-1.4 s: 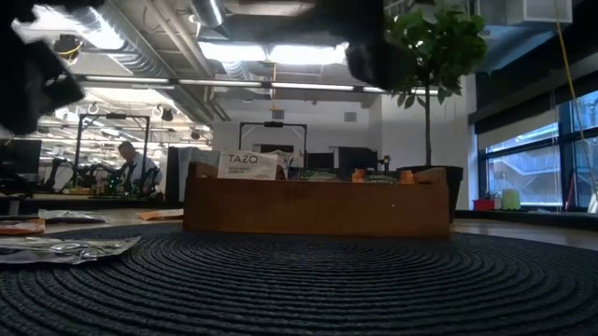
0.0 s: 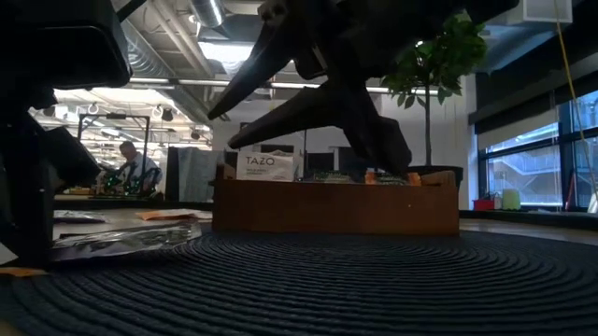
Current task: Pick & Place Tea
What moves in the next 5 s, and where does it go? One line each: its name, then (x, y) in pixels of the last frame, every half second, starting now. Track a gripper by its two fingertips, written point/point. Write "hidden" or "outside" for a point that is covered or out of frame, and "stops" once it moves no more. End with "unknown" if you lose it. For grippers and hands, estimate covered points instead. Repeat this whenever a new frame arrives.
dark foil tea packet: (126, 244) (128, 245) (130, 246) (127, 241) (120, 231) (185, 148) (304, 109) (348, 127) (340, 141) (333, 154) (327, 167)
robot's left gripper: (40, 256)/outside (43, 255)/(4, 241) (49, 251)/(11, 236) (80, 244)/(53, 229) (77, 247)/(49, 232) (72, 127)/(29, 81) (176, 16)/outside (225, 50)/(224, 25) (244, 73)/(246, 53) stops
robot's right gripper: (212, 124)/(231, 149) (192, 155)/(231, 200) (188, 153)/(234, 204) (153, 195)/(203, 252) (166, 217)/(187, 239) (198, 159)/(200, 161) (368, 93)/(368, 93) (379, 118)/(378, 118) (368, 118)/(368, 118) (354, 148)/(354, 148) (348, 149)/(348, 150)

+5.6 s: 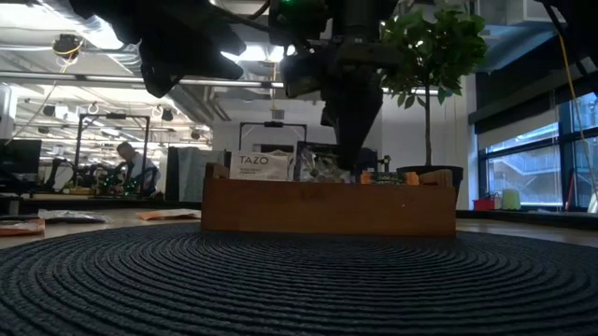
dark foil tea packet: (324, 179) (327, 194) stops
robot's left gripper: (242, 75)/(245, 55) (243, 75)/(245, 54) (209, 69)/(202, 41) outside outside outside outside outside outside outside outside
robot's right gripper: (347, 170)/(346, 170) (352, 169)/(350, 172) (311, 116)/(314, 122) (227, 25)/(234, 44) outside/(205, 21) outside/(207, 17) outside/(208, 20) outside/(210, 23) outside outside outside

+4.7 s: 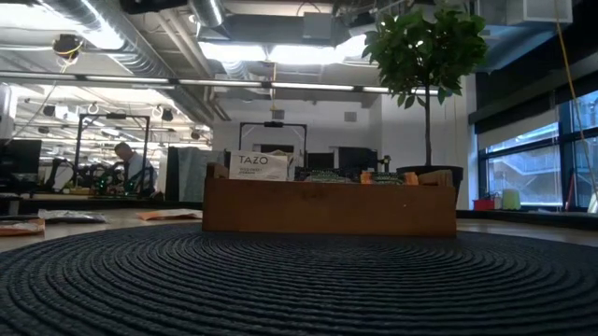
orange peach tea packet: hidden hidden hidden hidden hidden hidden hidden (356, 28) (394, 133) (395, 151) (397, 168)
robot's right gripper: outside outside outside outside outside outside outside (383, 17)/(383, 18) (398, 116)/(397, 116) (404, 150)/(404, 150) (399, 146)/(399, 146)

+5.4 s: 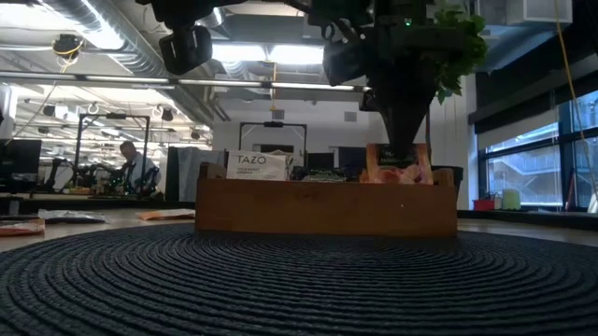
orange peach tea packet: (400, 179) (405, 193) (404, 195) (401, 198) stops
robot's left gripper: outside outside (247, 0)/outside (247, 0)/outside (247, 4)/outside outside outside outside outside outside outside
robot's right gripper: (401, 161)/(401, 161) (410, 177)/(409, 177) (412, 176)/(407, 177) (398, 141)/(392, 145) (476, 53)/(468, 71) outside outside outside outside outside outside

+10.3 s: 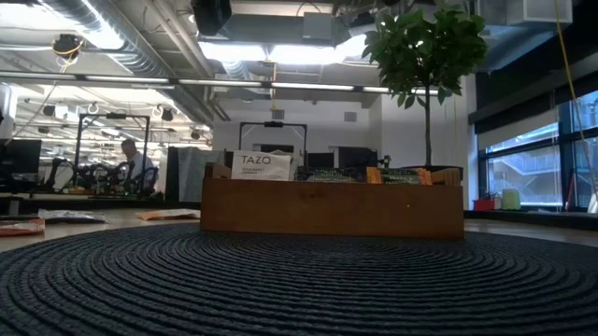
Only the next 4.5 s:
robot's right gripper: outside outside outside outside outside outside outside outside outside (301, 34)/(301, 35)

